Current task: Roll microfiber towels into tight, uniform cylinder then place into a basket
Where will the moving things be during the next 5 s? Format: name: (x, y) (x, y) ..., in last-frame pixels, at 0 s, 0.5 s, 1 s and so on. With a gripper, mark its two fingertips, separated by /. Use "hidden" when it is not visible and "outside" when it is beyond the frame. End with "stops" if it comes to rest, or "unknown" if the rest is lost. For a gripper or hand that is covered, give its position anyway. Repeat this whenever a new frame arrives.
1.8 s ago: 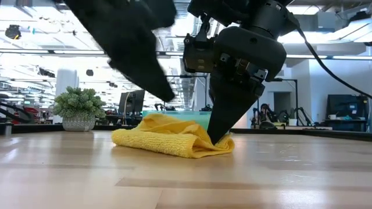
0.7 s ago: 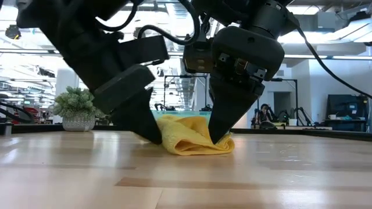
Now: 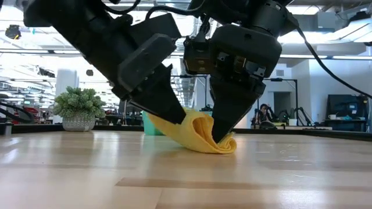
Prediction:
yellow microfiber towel: (192, 131) (202, 132) (206, 134) (210, 135) (214, 134) (215, 133) (216, 131) (217, 134) (219, 136) (221, 136) (223, 136)
robot's left gripper: (181, 121)/(187, 123) (191, 123)/(198, 123) (187, 135)/(193, 136) (183, 143)/(188, 145) (177, 149)/(181, 152) (177, 149)/(183, 151) (179, 150)/(186, 150) (179, 151)/(185, 151) (185, 142)/(191, 142) (181, 118)/(183, 121) (196, 127)/(198, 130)
robot's right gripper: (218, 153)/(218, 154) (223, 155)/(223, 155) (229, 156)/(229, 157) (242, 158)/(240, 160) (250, 146)/(247, 148) (284, 129)/(277, 132) (202, 102)/(198, 100) (210, 129)/(209, 126) (232, 145)/(231, 143) (237, 152)/(236, 150) (237, 152)/(236, 150)

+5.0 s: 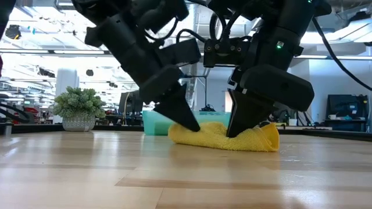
yellow microfiber towel: (223, 136) (224, 138) (234, 136) (232, 136) (234, 134) (236, 131) (236, 131) (238, 134) (242, 133) (246, 133) (247, 132)
robot's left gripper: (196, 127)/(198, 130) (188, 138)/(189, 139) (188, 138)/(190, 139) (188, 138)/(191, 139) (202, 123)/(204, 126) (195, 114)/(196, 120) (219, 107)/(220, 109) (212, 136)/(213, 138) (212, 152)/(214, 155) stops
robot's right gripper: (237, 152)/(236, 150) (239, 154)/(238, 150) (258, 136)/(257, 134) (275, 144)/(276, 141) (279, 148)/(279, 144) (282, 149)/(280, 145) (282, 149)/(281, 145) (282, 149)/(281, 145) (291, 150)/(288, 145) (305, 100)/(299, 99) (275, 75)/(277, 79)

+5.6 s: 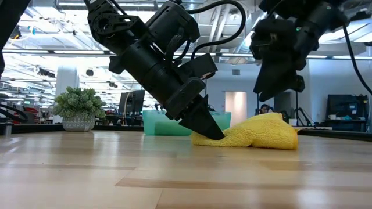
robot's left gripper: (210, 154)/(212, 157) (210, 154)/(212, 157) (210, 153)/(212, 157) (206, 144)/(208, 148) (194, 130)/(194, 134) (184, 122)/(184, 127) (223, 103)/(223, 105) (222, 134)/(223, 138) (219, 147)/(221, 150) stops
robot's right gripper: (255, 92)/(260, 100) (256, 111)/(265, 122) (266, 137)/(274, 154) (270, 142)/(271, 145) (268, 142)/(268, 143) (266, 137)/(269, 147) (266, 139)/(269, 146) (266, 138)/(268, 146) (270, 125)/(275, 140) (254, 83)/(256, 99) (253, 111)/(252, 124)

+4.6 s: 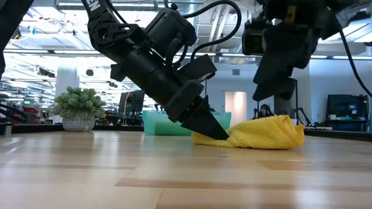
yellow microfiber towel: (250, 134) (250, 135) (249, 136) (249, 138) (249, 136) (249, 135) (249, 135) (249, 135) (246, 135) (238, 133) (229, 130)
robot's left gripper: (217, 148)/(219, 151) (217, 149)/(219, 151) (217, 149)/(219, 151) (217, 149)/(219, 151) (217, 149)/(219, 151) (217, 149)/(219, 151) (217, 149)/(219, 151) (217, 149)/(219, 151) (216, 150)/(218, 152) (202, 142)/(202, 143) (195, 134)/(195, 134)
robot's right gripper: (256, 81)/(256, 99) (255, 117)/(253, 130) (258, 116)/(259, 123) (273, 135)/(275, 139) (295, 121)/(295, 125) (264, 89)/(266, 97) (264, 105)/(269, 121) (275, 134)/(282, 155) (279, 150)/(280, 153) (264, 136)/(265, 139) (260, 136)/(260, 138)

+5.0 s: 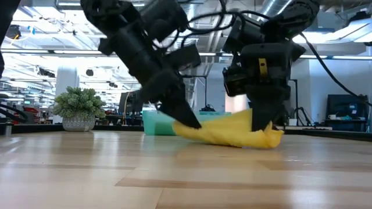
yellow microfiber towel: (229, 130) (209, 103) (201, 104) (192, 105) (188, 111) (188, 114) (188, 116) (188, 120) stops
robot's left gripper: (195, 134)/(195, 134) (186, 101)/(186, 101) (181, 92)/(181, 92) (176, 91)/(176, 91) (175, 111)/(175, 111) (173, 115)/(173, 116) (172, 116)/(173, 118) (173, 112)/(174, 113) (169, 96)/(170, 97) (165, 100)/(166, 100) (163, 102)/(164, 103)
robot's right gripper: (260, 136)/(260, 138) (236, 111)/(236, 112) (213, 96)/(213, 96) (203, 104)/(203, 104) (204, 118)/(204, 118) (205, 119)/(205, 119) (205, 120)/(204, 119) (209, 120)/(204, 117) (200, 103)/(199, 104) (202, 115)/(202, 115) (209, 122)/(209, 122)

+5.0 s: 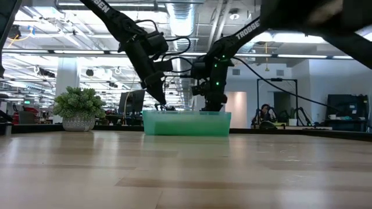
robot's left gripper: (163, 102)/(164, 103) (154, 101)/(156, 100) (149, 82)/(149, 81) (128, 63)/(126, 61) (106, 42)/(106, 41) (98, 49)/(98, 49) stops
robot's right gripper: (209, 122)/(209, 122) (217, 99)/(217, 99) (224, 83)/(224, 83) (240, 74)/(239, 75) (258, 75)/(258, 76) (264, 61)/(263, 62) (269, 50)/(269, 51) (270, 57)/(269, 58) (271, 70)/(270, 71) (272, 76)/(272, 77) (272, 76)/(272, 77)

